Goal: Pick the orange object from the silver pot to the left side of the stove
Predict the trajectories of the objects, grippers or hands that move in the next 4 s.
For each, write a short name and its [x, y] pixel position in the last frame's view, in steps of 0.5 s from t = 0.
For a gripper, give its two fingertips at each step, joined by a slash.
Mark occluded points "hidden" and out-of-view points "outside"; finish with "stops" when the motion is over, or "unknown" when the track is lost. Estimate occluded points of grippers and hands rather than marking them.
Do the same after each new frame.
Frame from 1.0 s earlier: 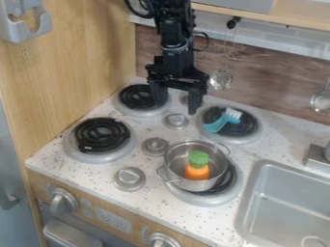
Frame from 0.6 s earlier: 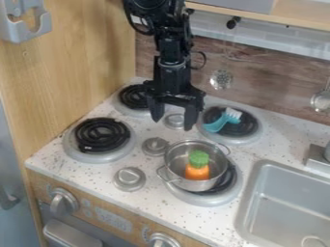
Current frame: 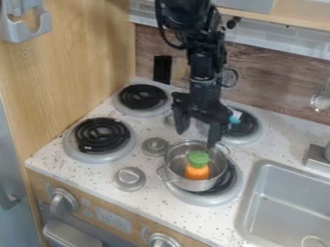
orange toy carrot with green top: [197, 166] [198, 166] [198, 166] [199, 166] [193, 146] [172, 108] [154, 103] [156, 118] [156, 124]
black robot gripper: [180, 134]/[210, 147] [180, 147]/[210, 161] [183, 156]/[208, 169] [186, 165]/[207, 177] [180, 144]/[200, 153] [158, 107]/[179, 113] [143, 107]/[163, 109] [147, 118]/[166, 120] [144, 124]/[167, 128]

